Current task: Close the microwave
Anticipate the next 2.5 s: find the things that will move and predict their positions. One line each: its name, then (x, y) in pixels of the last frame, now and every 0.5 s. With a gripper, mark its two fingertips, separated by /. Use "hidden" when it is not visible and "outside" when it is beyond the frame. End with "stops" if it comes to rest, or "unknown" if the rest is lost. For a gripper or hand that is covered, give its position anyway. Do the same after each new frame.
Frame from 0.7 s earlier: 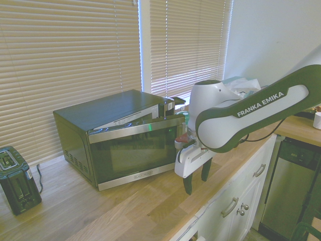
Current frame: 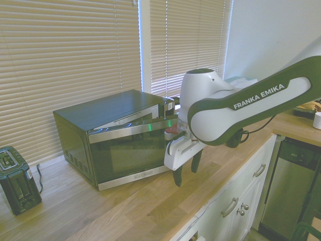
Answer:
microwave door: (137, 152) (137, 152) (134, 149) (130, 147) stops
robot gripper: (179, 186)/(194, 172) (161, 160)/(178, 148) (149, 146)/(165, 136) (140, 139)/(155, 130) (137, 146)/(152, 137) (155, 168)/(169, 157)

